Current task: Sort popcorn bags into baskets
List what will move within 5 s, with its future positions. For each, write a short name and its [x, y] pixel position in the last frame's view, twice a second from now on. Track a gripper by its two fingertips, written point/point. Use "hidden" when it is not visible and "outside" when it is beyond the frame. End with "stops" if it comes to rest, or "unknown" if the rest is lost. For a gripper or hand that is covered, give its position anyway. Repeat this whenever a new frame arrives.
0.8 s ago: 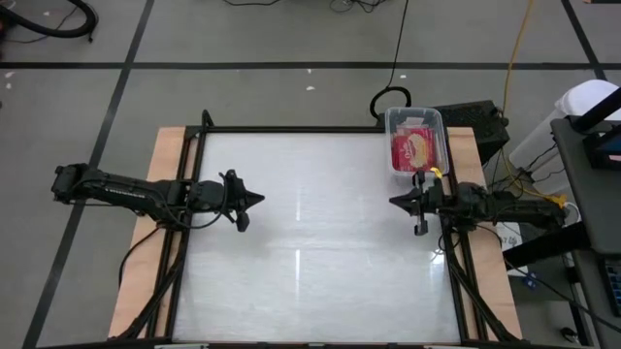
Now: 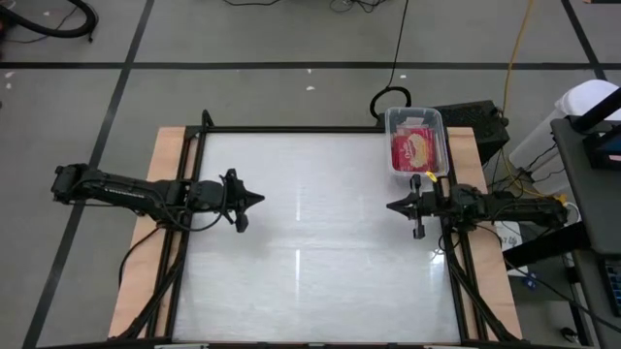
robot's left gripper: [265, 198]/[265, 198] [255, 199]/[255, 199] [247, 202]/[247, 202] stops

